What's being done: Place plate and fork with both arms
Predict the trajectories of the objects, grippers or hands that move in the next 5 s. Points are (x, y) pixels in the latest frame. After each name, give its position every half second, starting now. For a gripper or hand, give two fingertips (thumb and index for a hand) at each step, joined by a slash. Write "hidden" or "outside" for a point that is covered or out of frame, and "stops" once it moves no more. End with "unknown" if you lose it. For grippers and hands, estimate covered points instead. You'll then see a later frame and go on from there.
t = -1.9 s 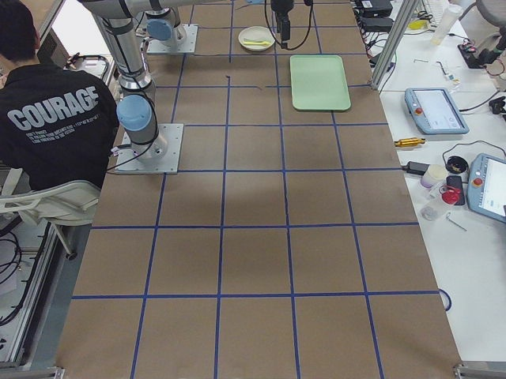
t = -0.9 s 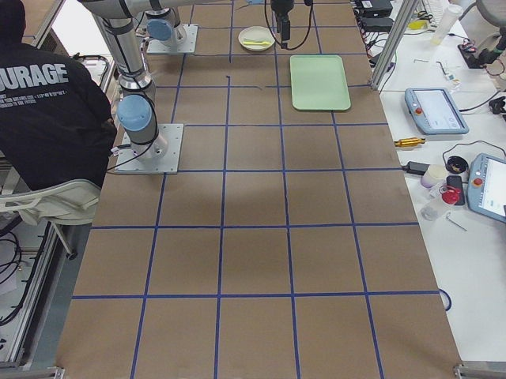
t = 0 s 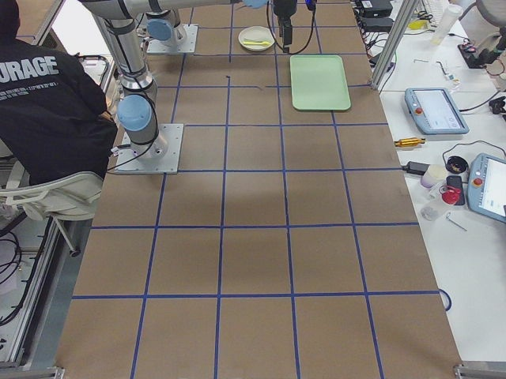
round white plate: (256, 38) (256, 38) (256, 38) (256, 38) (256, 38) (256, 38) (256, 38) (262, 39) (280, 42) (308, 56) (319, 66)
yellow plastic fork: (256, 43) (256, 43) (256, 43) (256, 43) (256, 43) (256, 43) (256, 43) (262, 44) (279, 48) (308, 62) (319, 72)
pale green spoon: (255, 40) (255, 40) (255, 40) (255, 40) (255, 40) (255, 40) (255, 40) (261, 41) (278, 45) (307, 59) (317, 69)
smartphone: hidden hidden (12, 37) (4, 47) hidden hidden hidden hidden hidden (32, 19) (31, 23)
hand on the right: outside outside (21, 43)/(21, 36) (10, 43)/(6, 35) outside outside outside outside outside (33, 22)/(37, 12) (32, 26)/(36, 16)
robot's left gripper: outside outside outside outside/(269, 2) (260, 15)/(262, 23) (255, 25)/(256, 31) (253, 31)/(254, 33) (258, 30)/(258, 31) (276, 33)/(276, 33) (305, 45)/(305, 45) (316, 61)/(316, 62)

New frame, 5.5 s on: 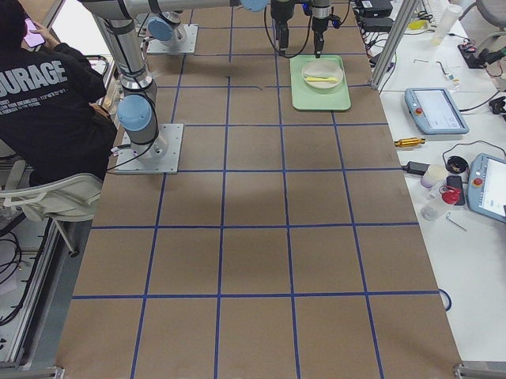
smartphone: (30, 30) hidden hidden hidden (36, 122) (33, 122) (29, 122) stops
hand on the right: (29, 31)/(34, 22) outside outside outside (37, 128)/(47, 115) (34, 128)/(44, 116) (31, 129)/(41, 116) stops
robot's left gripper: (316, 55)/(317, 58) (300, 13)/(302, 21) outside outside stops
robot's right gripper: (279, 41)/(282, 55) (279, 40)/(282, 55) (280, 40)/(283, 55) (286, 41)/(290, 55) (309, 50)/(313, 62) (323, 63)/(323, 74) (321, 72)/(321, 83) (317, 76)/(319, 85) stops

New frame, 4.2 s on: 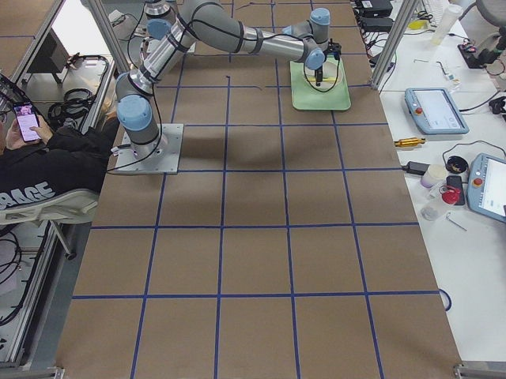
yellow plastic fork: (321, 80) (321, 80) (321, 80) (320, 80) (320, 81) (321, 84) (322, 86) (323, 90) (321, 97) stops
robot's right gripper: (317, 77)/(318, 86) (316, 77)/(317, 85) (316, 77)/(317, 85) (316, 79)/(317, 85) (314, 81)/(315, 86) (315, 80)/(315, 83) (319, 79)/(320, 82) (316, 91)/(317, 95) (314, 95)/(314, 99) (315, 87)/(317, 98) (303, 53)/(306, 67)

